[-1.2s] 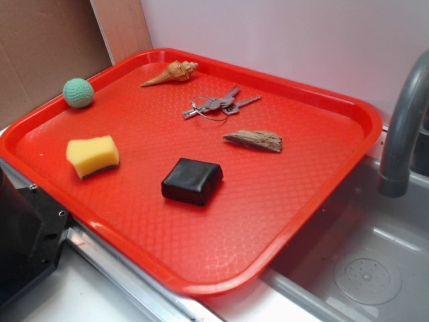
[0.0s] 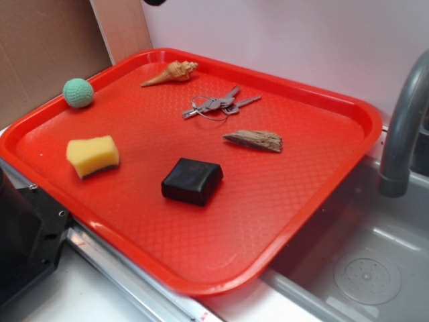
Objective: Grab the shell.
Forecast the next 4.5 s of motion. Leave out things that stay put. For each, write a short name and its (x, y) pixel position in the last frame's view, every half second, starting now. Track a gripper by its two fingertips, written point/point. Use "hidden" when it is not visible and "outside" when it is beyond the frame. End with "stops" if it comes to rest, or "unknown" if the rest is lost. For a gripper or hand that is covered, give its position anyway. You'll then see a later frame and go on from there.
robot's right gripper: outside outside/(133, 16) (146, 10)/(153, 27) (172, 34)/(182, 51) (177, 57)/(187, 75) (185, 64)/(194, 84) (181, 79)/(188, 97) (183, 83)/(187, 91) (179, 76)/(183, 84) (109, 11)/(118, 20)

